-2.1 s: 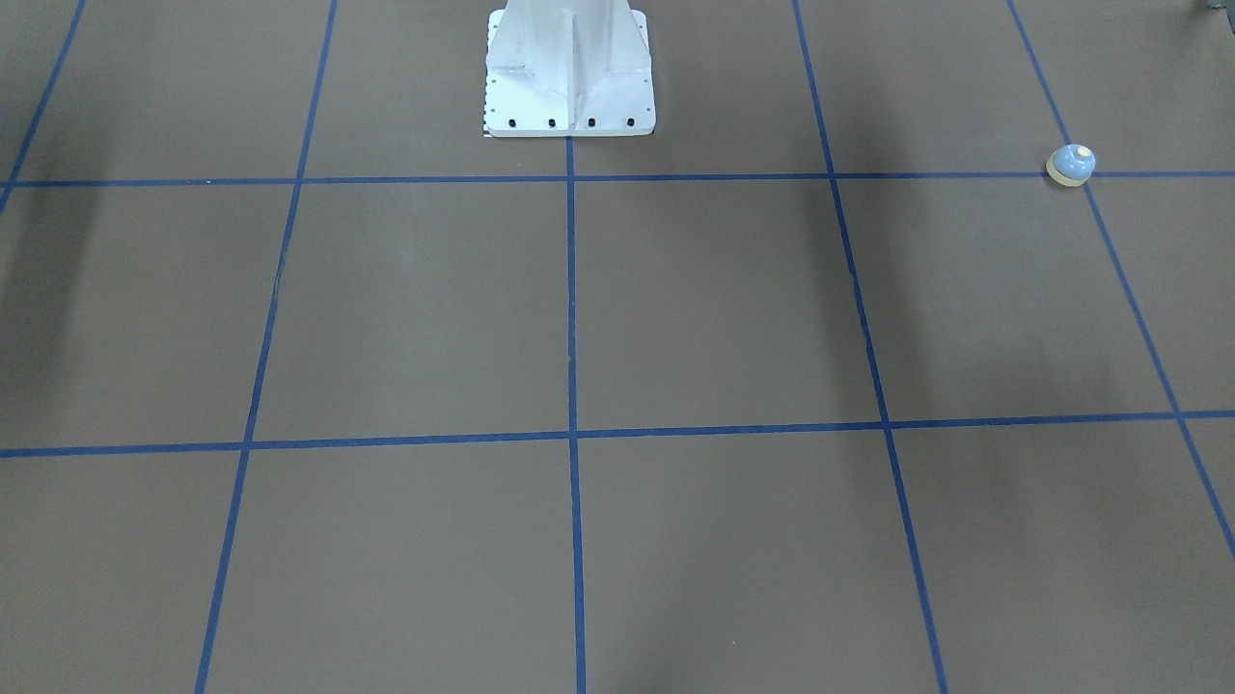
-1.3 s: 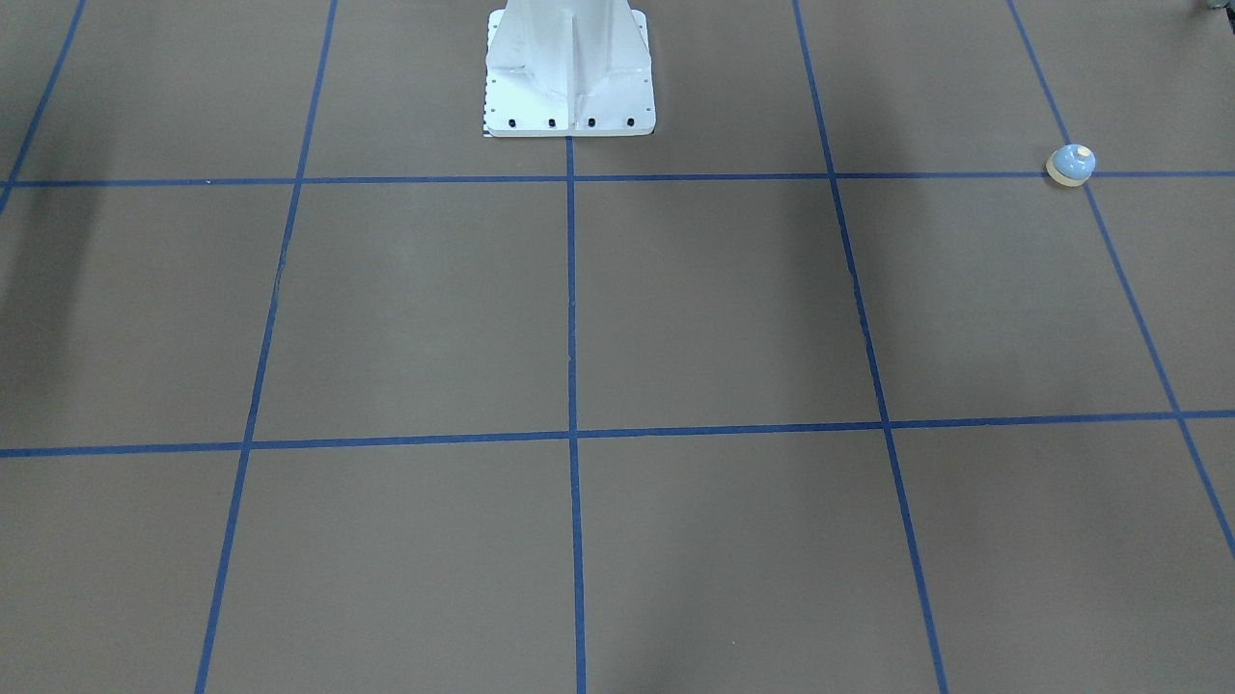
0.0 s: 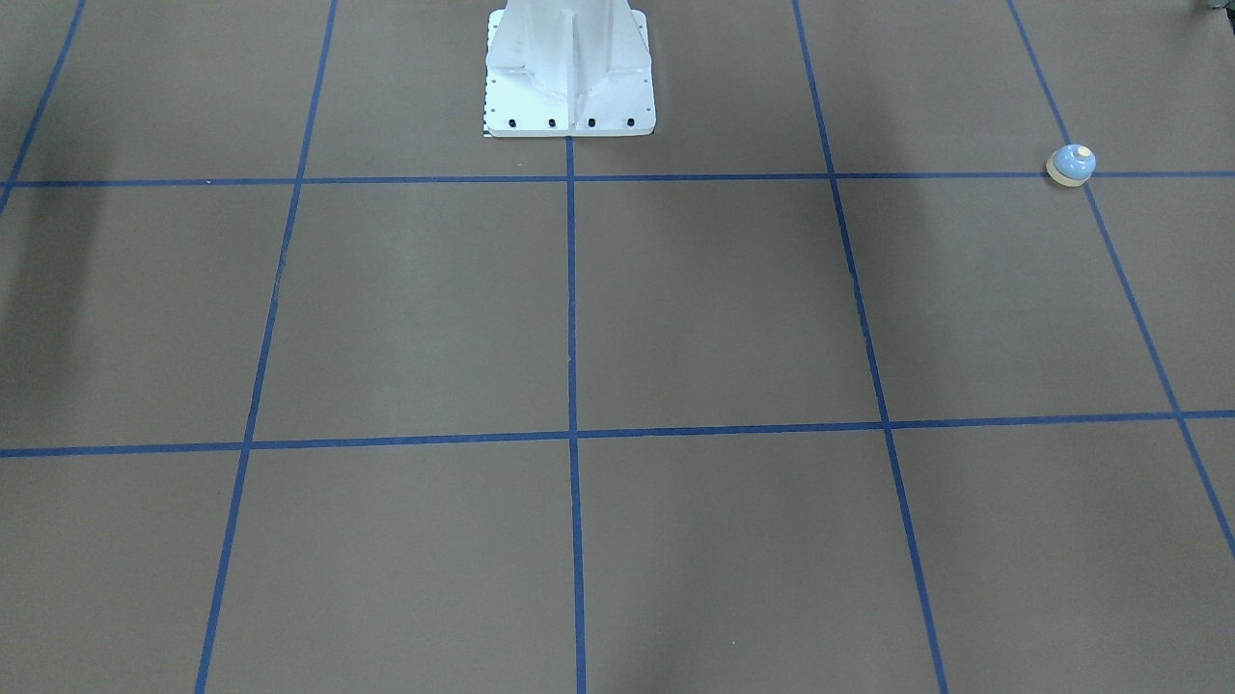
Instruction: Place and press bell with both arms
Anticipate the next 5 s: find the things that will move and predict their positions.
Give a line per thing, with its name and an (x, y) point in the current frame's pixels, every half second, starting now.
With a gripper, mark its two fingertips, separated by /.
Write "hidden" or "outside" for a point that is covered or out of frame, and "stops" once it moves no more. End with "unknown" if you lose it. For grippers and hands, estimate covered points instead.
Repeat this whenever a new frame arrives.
small blue bell: (1071, 166) (1071, 166) (1071, 166) (1071, 166) (1071, 166) (1071, 166) (1071, 166) (1071, 166) (1072, 161) (1074, 150) (1076, 139)
robot's left gripper: outside (1129, 87)/(1117, 150) (1062, 78)/(1067, 133) (1067, 103)/(1079, 152) (1072, 119)/(1084, 167) (1071, 125)/(1083, 172) (1068, 137)/(1080, 183) (1070, 140)/(1083, 185) (1070, 143)/(1085, 186) (1071, 149)/(1083, 180) (1077, 129)/(1082, 163)

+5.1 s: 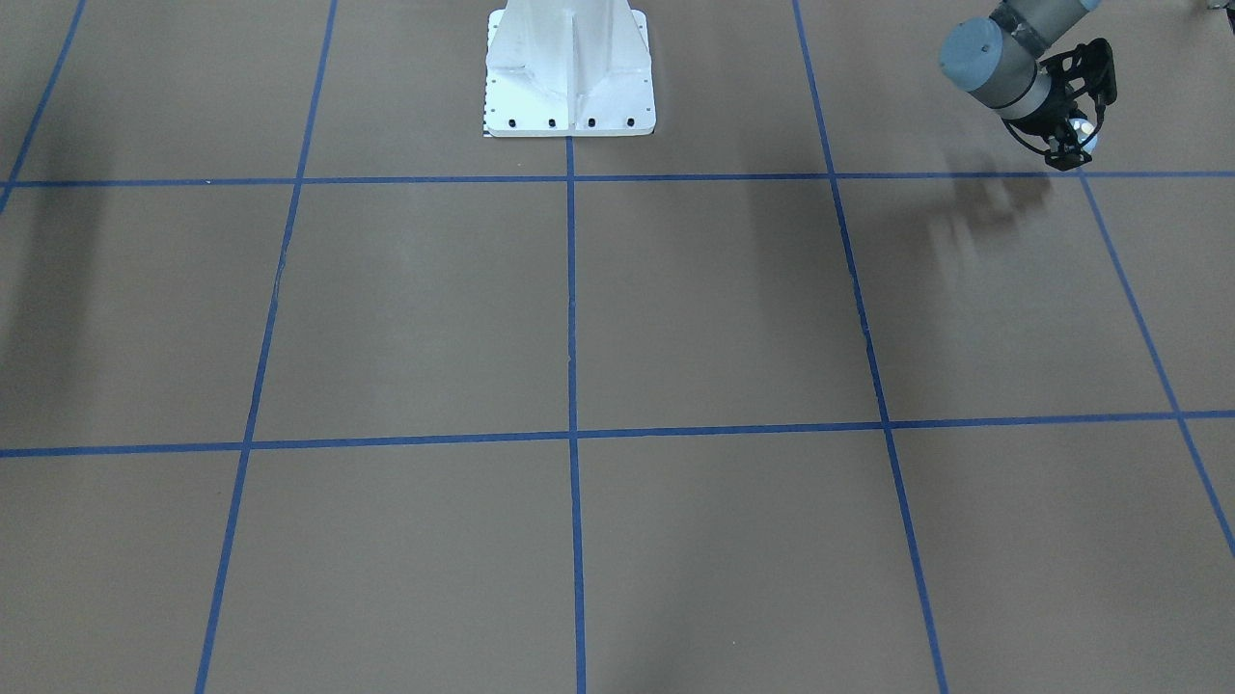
small blue bell: (1077, 137) (1086, 194) (1054, 249) (929, 300) (783, 336) (663, 364) (591, 391) (578, 386) (564, 382) stops
robot's left gripper: (1080, 125)/(1083, 161) (1109, 148)/(1103, 188) (1086, 252)/(1063, 292) (976, 310)/(933, 340) (807, 341)/(753, 347) (668, 384)/(615, 380) (613, 404)/(563, 398) (589, 397)/(542, 390) (582, 396)/(535, 388) (586, 395)/(519, 384) (622, 442)/(547, 432)

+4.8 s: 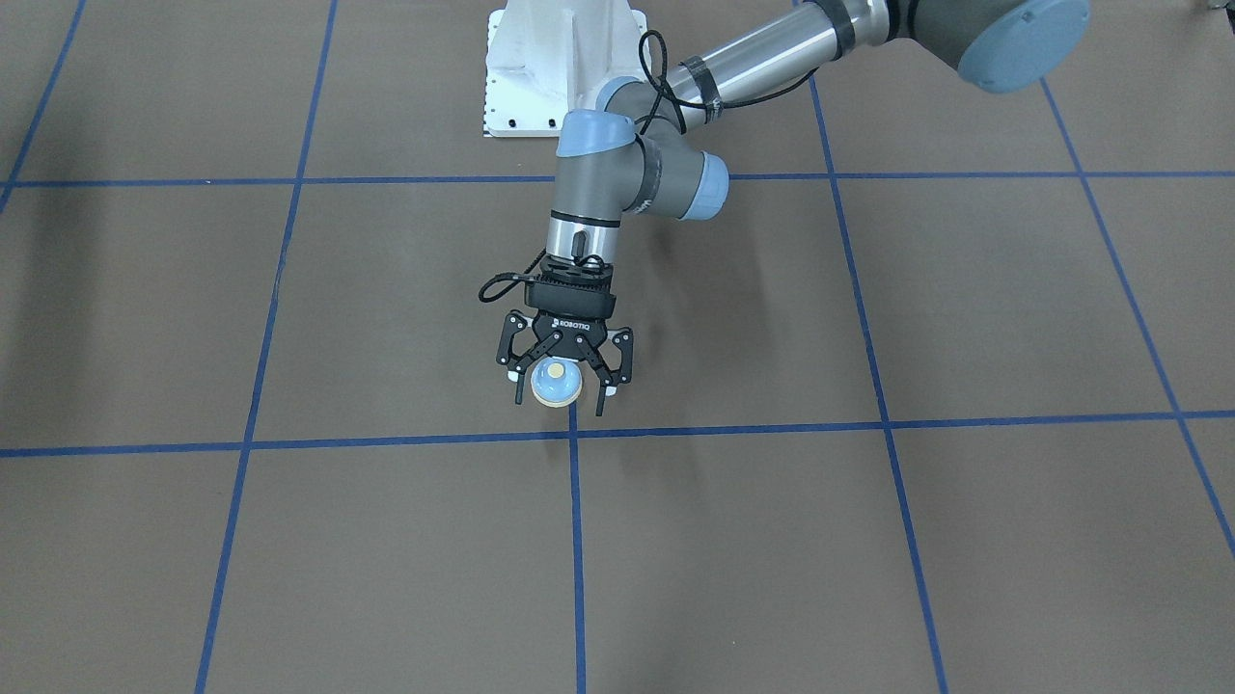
robot's left gripper: (596, 414)/(523, 403) (695, 473)/(617, 466) (932, 407)/(855, 398) (1096, 349)/(1017, 337) (1173, 302)/(1093, 289) (1178, 297)/(1099, 284) stops
robot's right gripper: outside outside (123, 323)/(29, 344) (354, 323)/(275, 328) (475, 351)/(463, 351) (545, 356)/(545, 356) (560, 362)/(560, 362) (560, 372)/(560, 372) (557, 376)/(557, 376) (565, 376)/(564, 376) (531, 368)/(494, 368)

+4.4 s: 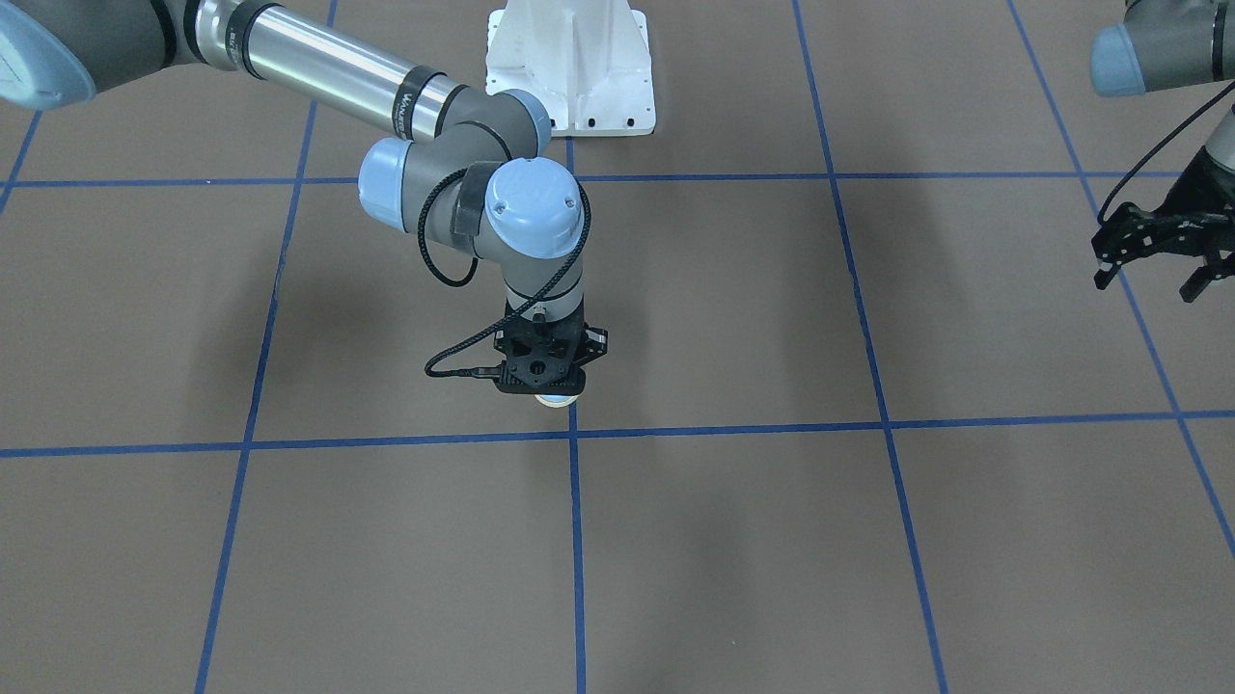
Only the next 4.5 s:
robot's left gripper: (1178, 298)/(1099, 286) (1181, 296)/(1102, 284) outside/(1161, 262) outside outside stops
robot's right gripper: (561, 376)/(561, 376) (559, 372)/(535, 372) (369, 344)/(283, 354) (75, 321)/outside outside outside outside outside stops

